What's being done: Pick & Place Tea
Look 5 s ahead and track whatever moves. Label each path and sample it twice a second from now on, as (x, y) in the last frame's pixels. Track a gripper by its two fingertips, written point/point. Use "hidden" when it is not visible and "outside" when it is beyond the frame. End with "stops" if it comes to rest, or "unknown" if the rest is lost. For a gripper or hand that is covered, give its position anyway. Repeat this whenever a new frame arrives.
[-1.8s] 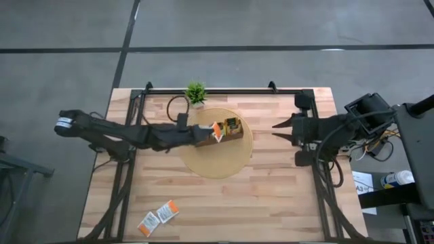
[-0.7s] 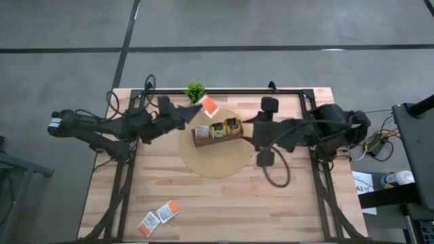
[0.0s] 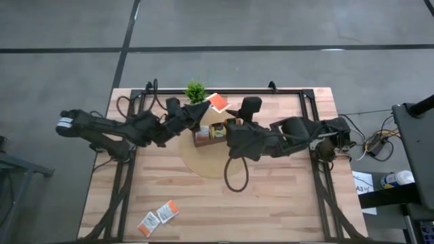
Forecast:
orange and white tea packet: (218, 103) (220, 104) (219, 106) (218, 106) (220, 112) (222, 118) (222, 123) stops
robot's left gripper: (210, 101)/(210, 101) (212, 103)/(212, 103) (212, 105)/(212, 105) (212, 108)/(211, 108) (210, 112)/(209, 115) (209, 111)/(211, 117) (214, 119)/(214, 127) (214, 120)/(215, 128) (216, 121)/(217, 128) (218, 120)/(219, 128) (219, 124)/(219, 124)
robot's right gripper: (225, 121)/(227, 110) (225, 116)/(228, 105) (226, 109)/(227, 107) (227, 108)/(227, 107) (229, 113)/(229, 113) (230, 121)/(230, 121) (230, 126)/(230, 126) (229, 129)/(229, 129) stops

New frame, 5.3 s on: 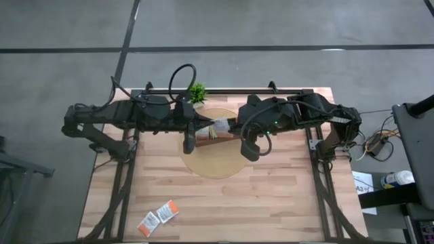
orange and white tea packet: (220, 125) (214, 128) (206, 131) (202, 132) stops
robot's left gripper: (215, 122)/(215, 122) (209, 125)/(209, 125) (204, 134)/(204, 134) (199, 131)/(199, 131) (199, 131)/(199, 131) (199, 129)/(199, 129) (201, 130)/(201, 130) (201, 131)/(201, 132) (201, 128)/(203, 133) (200, 131)/(202, 135) (191, 165)/(192, 170)
robot's right gripper: (229, 131)/(229, 129) (234, 134)/(235, 125) (240, 137)/(241, 130) (240, 137)/(241, 131) (240, 137)/(241, 131) (240, 136)/(241, 131) stops

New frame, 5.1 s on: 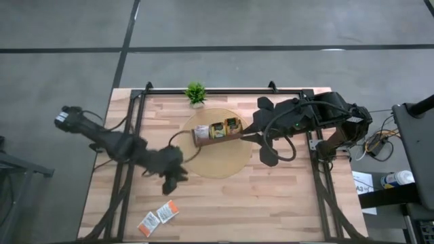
robot's left gripper: (188, 173)/(189, 178) (179, 196)/(180, 201) (161, 214)/(161, 220) (145, 229)/(146, 235) (146, 226)/(147, 232) (147, 225)/(149, 230) (148, 223)/(148, 229) (149, 219)/(147, 226) (155, 214)/(152, 224) (154, 212)/(148, 223) (154, 214)/(148, 224)
robot's right gripper: (241, 138)/(241, 135) (241, 139)/(241, 135) (240, 142)/(240, 138) (239, 143)/(239, 139) (242, 144)/(242, 140) (242, 144)/(242, 140) (243, 145)/(243, 141) (258, 149)/(258, 145) (269, 140)/(269, 137) stops

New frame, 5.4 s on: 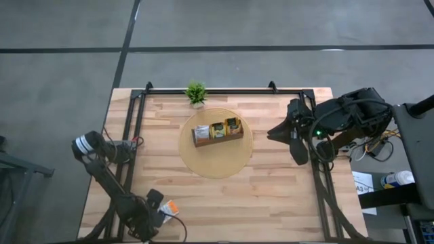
robot's left gripper: (154, 212)/(148, 222) (150, 215)/(150, 215) (142, 204)/(142, 204) (166, 182)/(166, 182) (191, 148)/(191, 148) (201, 127)/(201, 127) (200, 125)/(200, 125) (199, 123)/(199, 123) (200, 124)/(200, 124) (200, 124)/(200, 126) (199, 120)/(201, 125)

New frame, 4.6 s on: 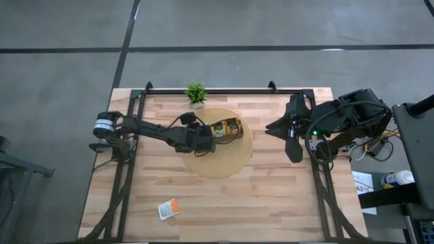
robot's left gripper: (199, 124)/(200, 127) (200, 121)/(202, 126) (205, 131)/(205, 131) (206, 135)/(206, 135) (202, 137)/(202, 137) (207, 133)/(207, 133) (204, 135)/(204, 135) (201, 132)/(201, 132) (191, 149)/(191, 149) (176, 192)/(176, 192) (164, 210)/(164, 210)

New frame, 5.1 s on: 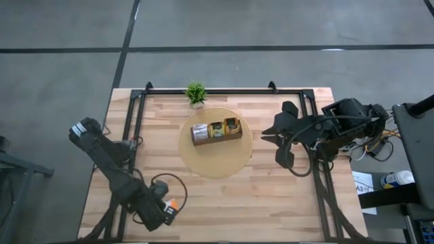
orange and white tea packet: (168, 209) (168, 209) (168, 209) (168, 209) (167, 211) (169, 208) (176, 195) (186, 168) (196, 142) (199, 133) (205, 131)
robot's left gripper: (162, 212)/(162, 212) (158, 216)/(163, 219) (154, 218)/(165, 220) (155, 215)/(165, 217) (158, 214)/(163, 215) (161, 212)/(161, 212) (172, 197)/(172, 197) (187, 170)/(187, 170) (194, 138)/(194, 138) (191, 126)/(191, 126) (197, 118)/(197, 118)

